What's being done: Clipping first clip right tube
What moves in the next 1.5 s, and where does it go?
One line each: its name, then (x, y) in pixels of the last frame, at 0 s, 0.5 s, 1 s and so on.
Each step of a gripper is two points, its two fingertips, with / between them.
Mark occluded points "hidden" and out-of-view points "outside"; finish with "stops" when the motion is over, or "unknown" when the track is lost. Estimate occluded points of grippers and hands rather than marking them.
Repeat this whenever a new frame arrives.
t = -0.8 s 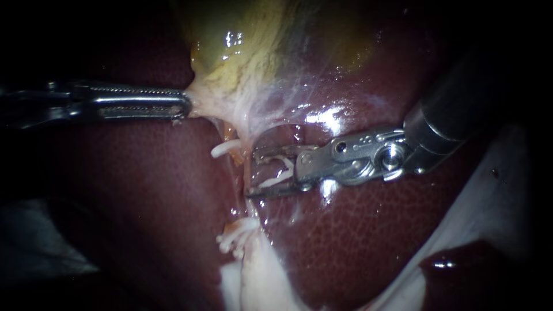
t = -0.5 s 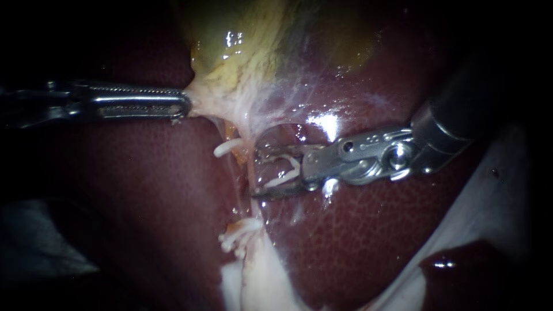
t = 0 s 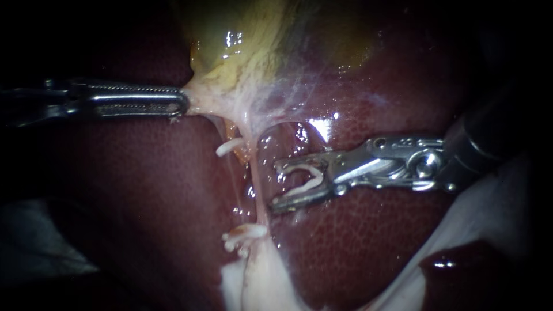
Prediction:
white surgical clip: (303, 180) (285, 195) (267, 211) (253, 223)
right gripper: (276, 167)/(270, 207) (256, 183)/(254, 222) (236, 200)/(237, 237) (220, 213)/(225, 249)

